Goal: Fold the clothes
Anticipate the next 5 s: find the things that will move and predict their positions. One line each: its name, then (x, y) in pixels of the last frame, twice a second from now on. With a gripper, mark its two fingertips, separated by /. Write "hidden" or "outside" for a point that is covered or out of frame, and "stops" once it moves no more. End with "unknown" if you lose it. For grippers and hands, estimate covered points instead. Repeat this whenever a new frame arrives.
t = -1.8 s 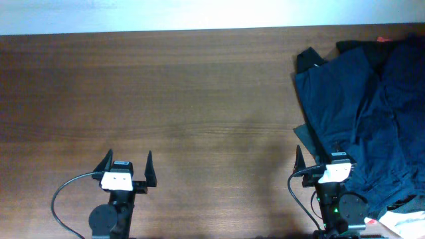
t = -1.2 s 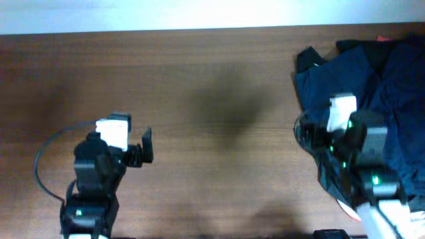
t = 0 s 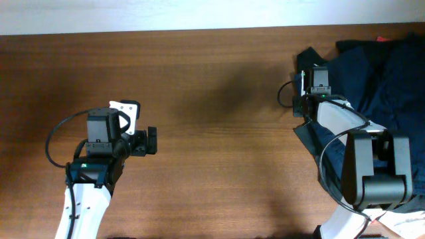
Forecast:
navy blue shorts: (369, 117) (369, 117) (304, 112) (293, 119) (265, 118) (194, 117) (156, 115) (153, 116) (171, 117) (194, 101) (224, 126)
left gripper: (112, 127)/(153, 128) (112, 127)/(153, 128) (112, 126)/(153, 127) (206, 143)/(222, 157) (233, 171)/(237, 184) (191, 176)/(188, 186) (147, 180)/(143, 187) (131, 181)/(127, 186) (147, 182)/(146, 210) (146, 141)/(145, 147) (128, 125)/(129, 131)
right gripper: (297, 80)/(303, 80) (297, 80)/(303, 80) (191, 101)/(197, 104) (304, 110)/(333, 117) (306, 111)/(334, 118) (287, 109)/(317, 115) (266, 119)/(290, 128) (259, 133)/(263, 137) (276, 131)/(280, 135) (315, 118)/(318, 122) (318, 100)/(322, 105)

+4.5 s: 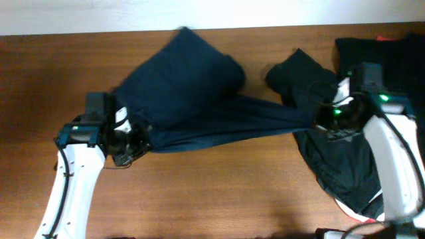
navy blue shorts: (194, 101) (224, 126) (205, 109) (217, 88) (225, 86) (206, 130) (202, 125) (197, 120) (190, 127) (183, 135) (185, 141)
left gripper: (146, 141)/(145, 147) (128, 125)/(129, 131) (119, 76)/(121, 81) (109, 39)/(112, 45) (136, 86)/(137, 93) (150, 183)/(145, 192) (149, 171)/(135, 192) (148, 159)/(125, 191) (143, 147)/(126, 172) (138, 135)/(129, 147) (159, 127)/(155, 132)
right gripper: (315, 118)/(318, 122) (318, 100)/(322, 105) (308, 65)/(310, 71) (353, 27)/(356, 33) (330, 79)/(333, 84) (327, 129)/(333, 132) (308, 108)/(324, 115) (288, 88)/(314, 97) (263, 96)/(283, 104) (237, 112)/(247, 118) (226, 126)/(231, 130)

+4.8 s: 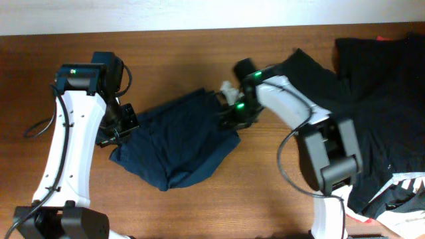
navy blue shorts: (179, 141) (193, 141) (191, 138) (213, 160) (224, 159) (227, 157) (158, 132) (104, 116) (88, 119) (67, 124) (56, 124)
left gripper: (135, 127)/(131, 133) (194, 127)/(190, 131) (141, 81)/(166, 84) (144, 142)/(168, 138) (177, 136)/(200, 139) (196, 130)/(208, 134) (131, 113)/(135, 116) (115, 99)/(129, 101) (145, 102)/(171, 102) (137, 113)/(163, 117) (150, 116)/(178, 122)
right gripper: (221, 121)/(226, 126) (234, 133)/(239, 137) (240, 116)/(268, 113) (233, 149)/(255, 150) (245, 139)/(266, 138) (251, 133)/(272, 130) (251, 133)/(272, 131) (251, 133)/(272, 131) (250, 133)/(272, 131) (267, 122)/(292, 123) (290, 117)/(322, 122)

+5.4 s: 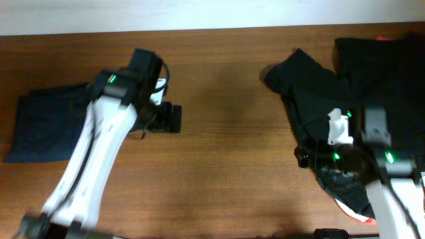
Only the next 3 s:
left gripper: (145, 121)/(179, 122) (112, 150)/(154, 151) (108, 157)/(150, 158) (105, 157)/(147, 159) (100, 158)/(141, 159) (100, 155)/(140, 155) (110, 151)/(148, 150)
right gripper: (297, 155)/(333, 157) (317, 184)/(356, 184) (305, 160)/(345, 159) (295, 144)/(334, 141) stops

